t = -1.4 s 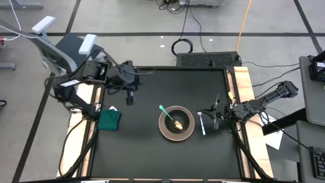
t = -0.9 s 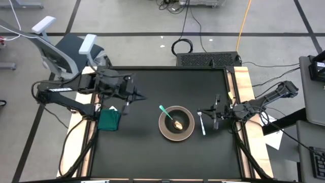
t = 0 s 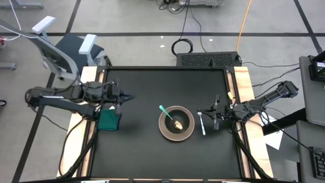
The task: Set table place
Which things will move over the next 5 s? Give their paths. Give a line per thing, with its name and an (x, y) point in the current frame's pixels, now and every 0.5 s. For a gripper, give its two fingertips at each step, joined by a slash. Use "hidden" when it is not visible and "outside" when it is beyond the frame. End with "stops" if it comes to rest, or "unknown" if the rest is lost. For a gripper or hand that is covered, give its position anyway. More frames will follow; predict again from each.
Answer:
left gripper: (135, 96)/(135, 97) (138, 101)/(138, 102) (128, 96)/(128, 97) (129, 104)/(129, 105) (130, 111)/(130, 112) (130, 113)/(130, 114) (129, 111)/(129, 112) (129, 108)/(129, 109) (130, 105)/(130, 106) (129, 108)/(129, 109) (130, 109)/(130, 110)
right gripper: (198, 111)/(198, 110) (197, 111)/(197, 110) (197, 111)/(197, 110) (197, 111)/(197, 110) (197, 111)/(197, 110) (198, 113)/(198, 112) (201, 115)/(201, 114) (203, 115)/(203, 114) (202, 108)/(202, 107) (201, 110)/(201, 109) (201, 111)/(201, 110)

